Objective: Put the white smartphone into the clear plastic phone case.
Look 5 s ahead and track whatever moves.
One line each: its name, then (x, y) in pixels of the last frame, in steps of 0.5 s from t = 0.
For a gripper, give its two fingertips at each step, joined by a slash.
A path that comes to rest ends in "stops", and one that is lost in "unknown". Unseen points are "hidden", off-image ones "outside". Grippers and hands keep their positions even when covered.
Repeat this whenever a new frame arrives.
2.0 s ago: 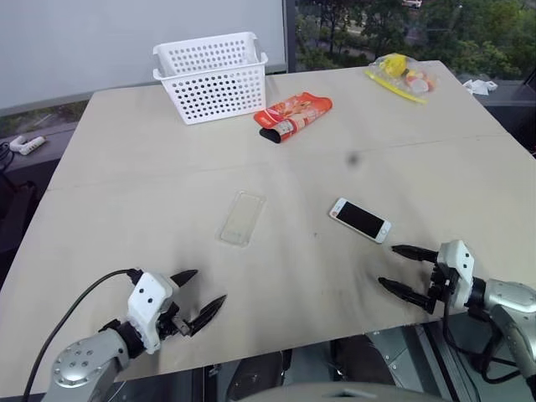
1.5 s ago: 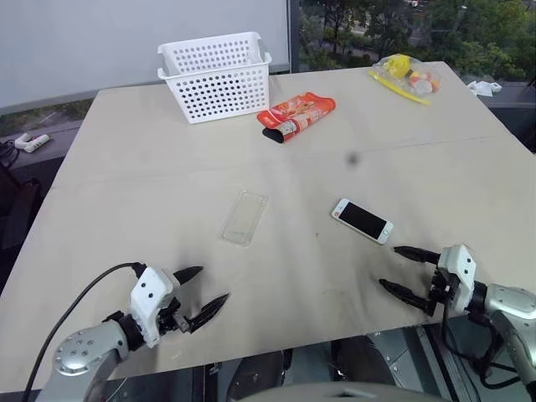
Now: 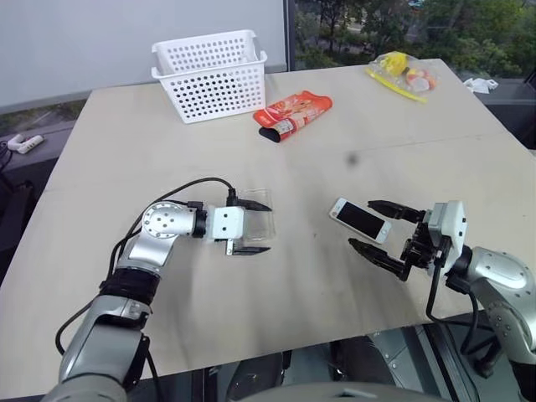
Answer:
clear plastic phone case: (257, 214) (259, 214) (265, 213) hidden (269, 192) (270, 199) (278, 225) (286, 251) (292, 260) stops
left gripper: (272, 210)/(271, 248) (273, 228)/(269, 247) (291, 225)/(292, 228) (312, 194)/(314, 197) (297, 174)/(299, 187) (261, 197)/(263, 226) (278, 229)/(279, 245) (296, 261)/(296, 265) (301, 240)/(310, 272) (291, 189)/(308, 229) (289, 200)/(307, 240)
right gripper: (367, 203)/(348, 240) (367, 205)/(348, 241) (365, 207)/(348, 245) (363, 209)/(347, 249) (362, 209)/(346, 248) (360, 209)/(344, 247) (364, 212)/(348, 249) (368, 215)/(353, 251) (378, 216)/(359, 244) (372, 218)/(359, 242) (362, 222)/(357, 233)

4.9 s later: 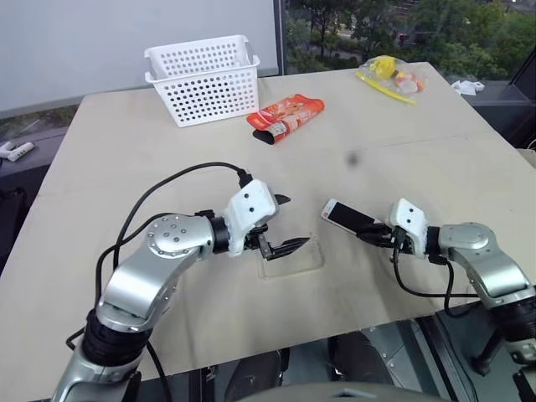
white smartphone: (352, 219) (354, 220) (352, 219) (350, 220) (351, 221) (351, 221) (350, 220) (345, 222) (328, 232) (328, 242) (327, 251)
left gripper: (291, 199)/(310, 239) (280, 205)/(296, 244) (278, 206)/(295, 245) (280, 208)/(294, 243) (282, 216)/(287, 231) (283, 223)/(283, 228) (282, 228)/(282, 231) (283, 227)/(283, 230) (289, 223)/(289, 227) (300, 243)/(299, 246) (310, 262)/(309, 265)
right gripper: (361, 227)/(356, 234) (365, 200)/(359, 229) (358, 209)/(348, 239) (351, 211)/(342, 235) (330, 218)/(330, 243) (341, 214)/(336, 242) (354, 210)/(344, 236) (350, 211)/(342, 236) (330, 217)/(330, 249) (327, 225)/(332, 258) (325, 234)/(333, 267)

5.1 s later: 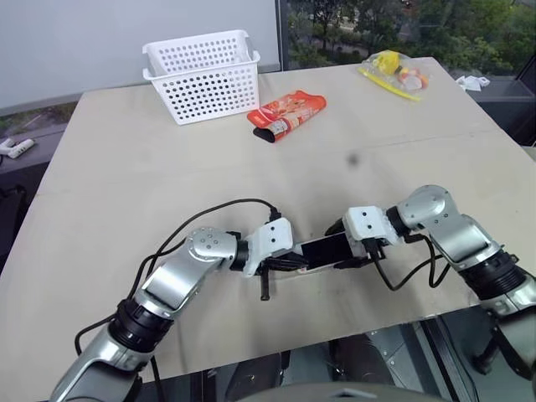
clear plastic phone case: (292, 260) (292, 260) (292, 260) (292, 260) (292, 260) (302, 260) (307, 260) (309, 260) stops
white smartphone: (327, 250) (330, 251) (329, 252) (329, 252) (329, 252) (318, 256) (311, 257) stops
left gripper: (308, 262)/(307, 265) (308, 263)/(307, 266) (291, 248)/(291, 252) (267, 235)/(267, 238) (262, 256)/(261, 259) (270, 260)/(270, 264) (275, 260)/(275, 263) (275, 253)/(274, 257) (275, 245)/(275, 248) (279, 251)/(279, 254) (279, 261)/(278, 265)
right gripper: (325, 234)/(333, 266) (357, 234)/(363, 262) (367, 241)/(368, 250) (362, 243)/(362, 247) (360, 244)/(360, 248) (349, 247)/(350, 252) (342, 249)/(343, 253) (345, 252)/(345, 256) (350, 254)/(350, 257) (348, 254)/(348, 257) (344, 259)/(344, 262)

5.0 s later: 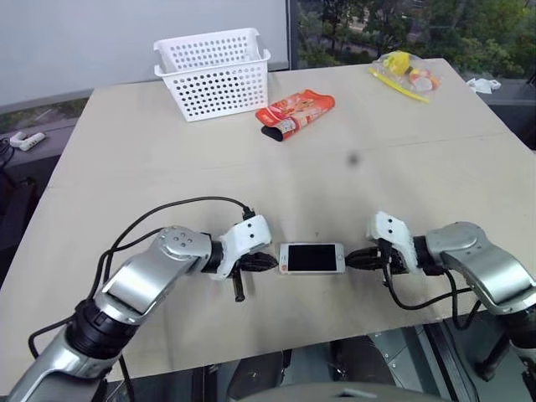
clear plastic phone case: (312, 259) (312, 255) (309, 252) (311, 250) (329, 243) stops
white smartphone: (312, 258) (312, 254) (309, 252) (311, 249) (330, 240) stops
left gripper: (279, 261)/(278, 265) (280, 259)/(279, 263) (276, 258)/(276, 261) (279, 256)/(278, 260) (298, 253)/(298, 256) (296, 252)/(296, 255) (296, 252)/(296, 255) (296, 251)/(296, 255) (299, 249)/(299, 253) (305, 240)/(305, 244) (308, 248)/(308, 252)
right gripper: (344, 259)/(344, 262) (342, 252)/(343, 255) (332, 248)/(332, 251) (339, 245)/(340, 248) (377, 239)/(377, 242) (355, 216)/(355, 219) (351, 224)/(351, 228) (344, 232)/(344, 235) (327, 248)/(327, 251) (335, 242)/(335, 245) (347, 229)/(347, 232)

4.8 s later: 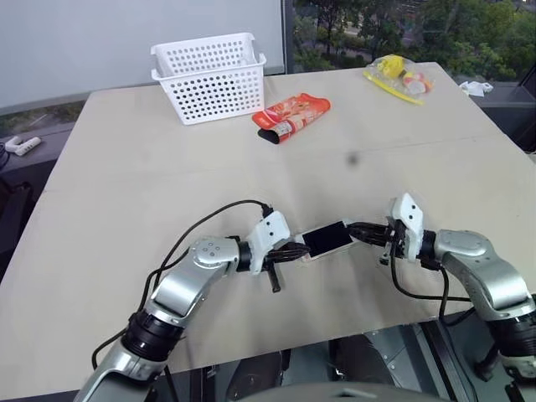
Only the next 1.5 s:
left gripper: (310, 247)/(310, 250) (306, 250)/(306, 253) (305, 248)/(305, 252) (254, 223)/(269, 241)
right gripper: (346, 226)/(346, 229) (349, 232)/(349, 235) (338, 237)/(338, 240) (364, 221)/(358, 239)

